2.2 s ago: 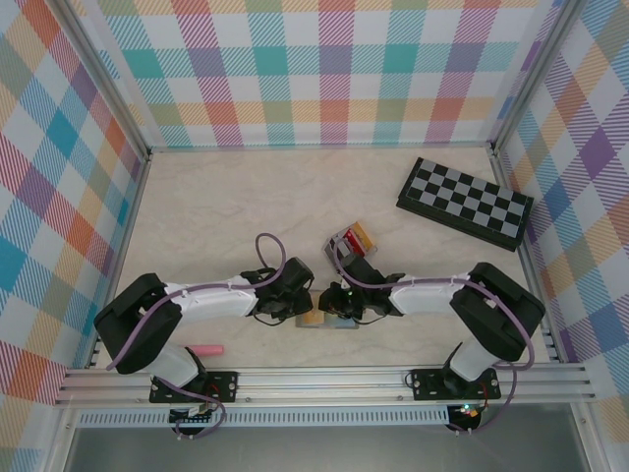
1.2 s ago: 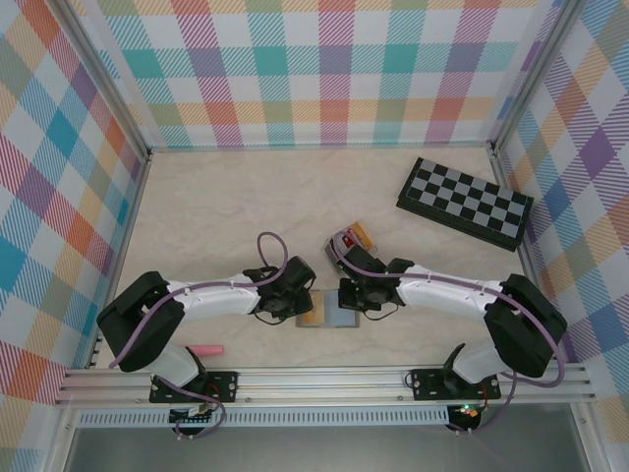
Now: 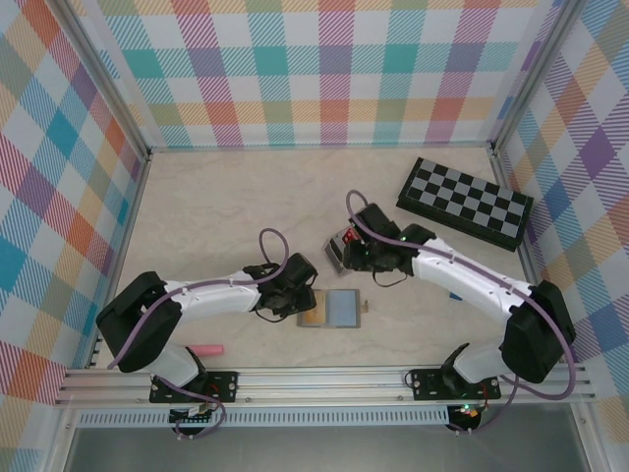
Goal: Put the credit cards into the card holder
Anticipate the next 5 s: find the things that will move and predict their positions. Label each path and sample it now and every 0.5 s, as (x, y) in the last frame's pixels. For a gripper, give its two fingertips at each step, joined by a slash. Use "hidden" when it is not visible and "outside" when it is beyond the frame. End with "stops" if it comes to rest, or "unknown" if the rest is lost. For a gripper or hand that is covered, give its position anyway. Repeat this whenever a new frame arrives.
plain black credit card: (336, 256) (336, 256) (337, 256) (337, 256) (337, 255) (337, 254) (335, 248) (333, 246) (337, 257) (322, 253) (320, 255)
robot's left gripper: (296, 306)/(309, 302) (287, 295)/(302, 289) (275, 291)/(291, 284) (273, 293)/(289, 286) (271, 295)/(287, 288) (271, 296)/(287, 288) (271, 296)/(287, 288) (278, 290)/(293, 282) (307, 262)/(317, 249) (316, 256)/(321, 247) (315, 253)/(315, 253)
robot's right gripper: (348, 260)/(361, 261) (338, 252)/(350, 248) (334, 251)/(346, 244) (341, 248)/(351, 241) (345, 245)/(350, 242) (347, 244)/(351, 241) (349, 239)/(351, 238) (345, 234)/(345, 234) (346, 252)/(346, 252) (332, 248)/(333, 248) (333, 253)/(336, 255)

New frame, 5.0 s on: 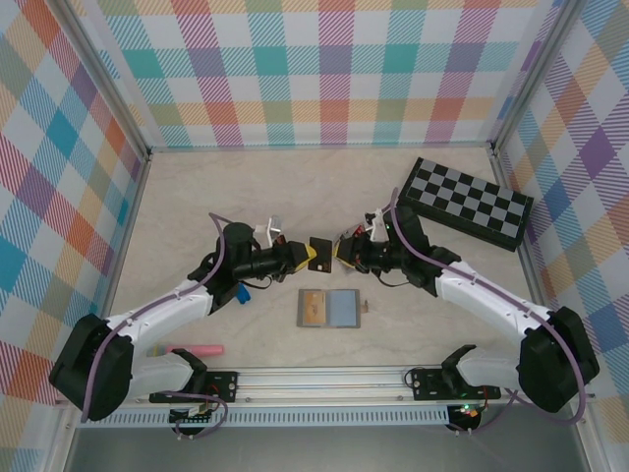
plain black credit card: (320, 255) (313, 284) (318, 301) (318, 308) (316, 305) (319, 304) (321, 305) stops
robot's left gripper: (314, 253)/(314, 253) (309, 289)/(309, 289) (317, 302)/(317, 302) (316, 306)/(316, 306) (313, 302)/(313, 302) (317, 302)/(317, 302) (318, 304)/(318, 304) (322, 305)/(322, 305) (319, 307)/(321, 306) (322, 307)/(326, 306) (320, 308)/(328, 307)
robot's right gripper: (334, 253)/(337, 255) (342, 301)/(349, 303) (354, 304)/(360, 306) stops

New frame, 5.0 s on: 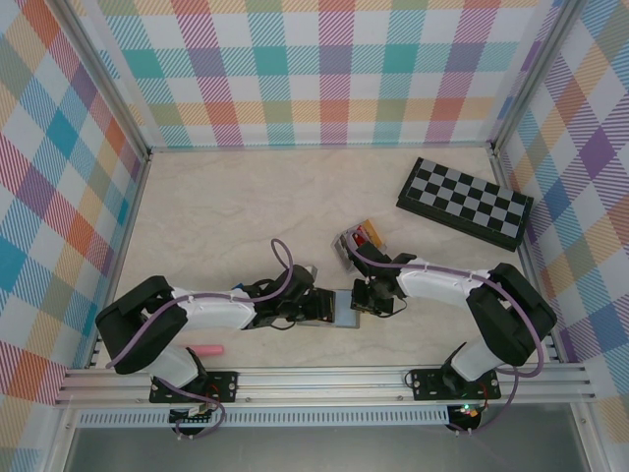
plain black credit card: (324, 306) (324, 306) (331, 307) (332, 308) (337, 308) stops
robot's left gripper: (320, 308)/(329, 307) (317, 307)/(326, 307) (324, 308)/(335, 308) (321, 309)/(336, 310) (332, 312)/(342, 314) (323, 308)/(340, 310) (310, 302)/(329, 302) (292, 281)/(314, 274) (292, 281)/(316, 269) (288, 276)/(311, 262) (285, 278)/(309, 263)
robot's right gripper: (356, 308)/(362, 310) (356, 308)/(362, 310) (356, 308)/(362, 310) (356, 308)/(362, 310) (356, 308)/(362, 310) (357, 308)/(363, 309) (357, 297)/(365, 299) (368, 242)/(381, 244) (345, 243)/(358, 240) (346, 248)/(358, 242) (352, 243)/(359, 239)

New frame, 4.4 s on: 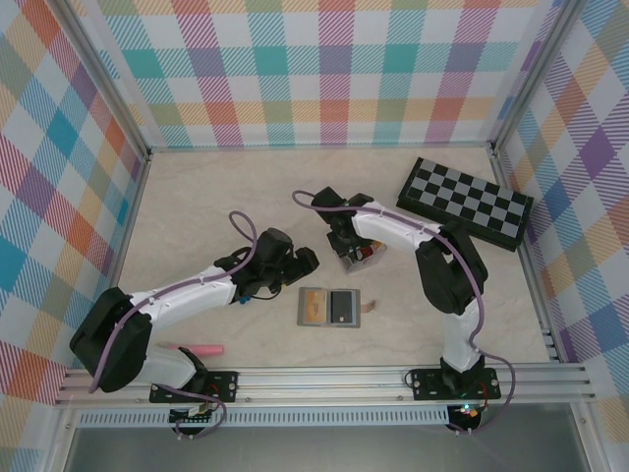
black credit card with gold print: (346, 251) (347, 251) (348, 251) (350, 251) (352, 250) (353, 249) (353, 248) (350, 244) (350, 237) (351, 232) (352, 229)
clear tray of cards: (360, 246) (361, 245) (363, 245) (364, 245) (366, 244) (367, 244) (370, 243) stops
robot's right gripper: (346, 248)/(358, 243) (351, 244)/(360, 239) (354, 241)/(359, 239) (357, 236)/(357, 235) (353, 238)/(363, 233) (353, 246)/(366, 240) (361, 240)/(366, 237) (365, 236)/(365, 236) (364, 235)/(364, 235) (362, 237)/(362, 237) (364, 231)/(364, 231)

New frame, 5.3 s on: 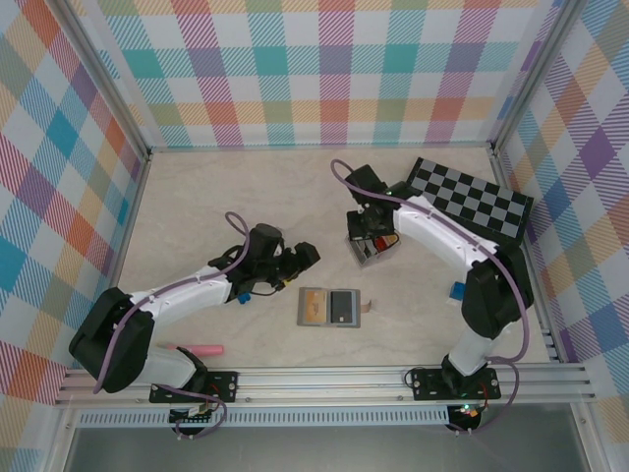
black credit card with gold print: (354, 226) (343, 240) (336, 235) (332, 229) (332, 228) (340, 242) (358, 288) (358, 294) (357, 299) (356, 296) (354, 294)
robot's left gripper: (297, 273)/(316, 258) (319, 253)/(329, 235) (328, 240)/(333, 226) (331, 231)/(331, 229) (331, 227)/(331, 227) (323, 247)/(329, 232) (290, 291)/(311, 280) (292, 302)/(313, 293) (297, 309)/(314, 302) stops
robot's right gripper: (361, 232)/(361, 232) (351, 235)/(351, 235) (347, 230)/(347, 230) (344, 228)/(344, 228) (340, 225)/(343, 230) (349, 232)/(349, 232) (360, 293)/(360, 293) stops

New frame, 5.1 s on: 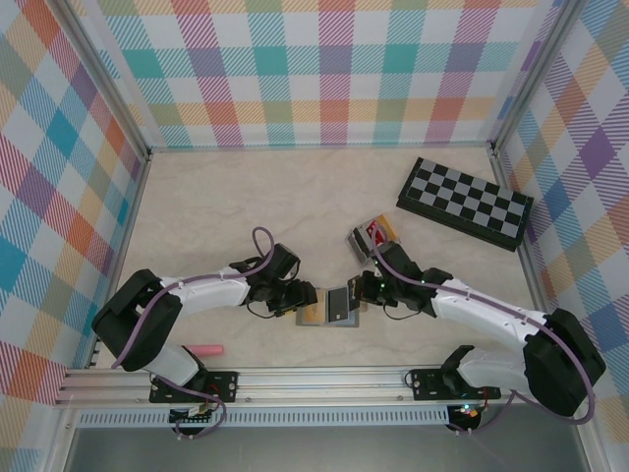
black credit card with gold print: (354, 293) (349, 292) (345, 291) (340, 290) (333, 299) (331, 302) (328, 304) (323, 306) (317, 309) stops
robot's left gripper: (297, 309)/(314, 303) (295, 301)/(313, 294) (292, 296)/(313, 288) (294, 296)/(312, 289) (293, 304)/(309, 298) (294, 308)/(306, 303) stops
robot's right gripper: (356, 291)/(357, 291) (342, 288)/(343, 288) (337, 286)/(338, 286) (343, 287)/(344, 288) (337, 298)/(337, 298) (333, 301)/(334, 301) (333, 300)/(334, 301) (327, 304)/(328, 305) (319, 306)/(321, 307) (318, 307)/(322, 309) (323, 309)/(328, 311)

